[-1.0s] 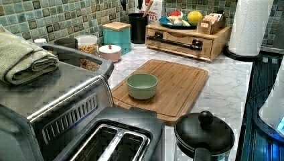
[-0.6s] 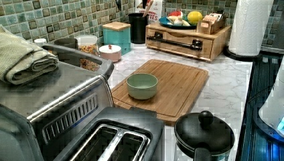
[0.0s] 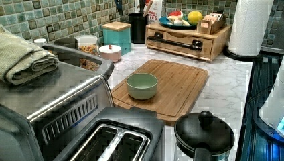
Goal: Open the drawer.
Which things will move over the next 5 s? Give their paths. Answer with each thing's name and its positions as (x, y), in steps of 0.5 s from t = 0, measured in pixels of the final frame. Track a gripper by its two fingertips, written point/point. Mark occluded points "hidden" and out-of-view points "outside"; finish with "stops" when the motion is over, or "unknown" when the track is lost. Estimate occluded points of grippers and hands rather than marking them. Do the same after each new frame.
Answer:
black robot gripper: (121, 16)/(141, 13) (130, 18)/(146, 15) (145, 25)/(157, 20) (155, 32)/(166, 26) (157, 36)/(168, 29) (157, 38)/(168, 31) (159, 44)/(169, 36) (158, 48)/(168, 40) (159, 52)/(169, 45) (160, 55)/(170, 48) (156, 56)/(170, 52)

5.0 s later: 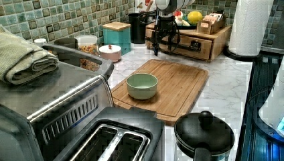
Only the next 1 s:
wooden drawer with black handle: (178, 43) (174, 46) (166, 51)
black robot gripper: (156, 56)/(170, 52) (145, 63)/(160, 58) (132, 71)/(148, 64)

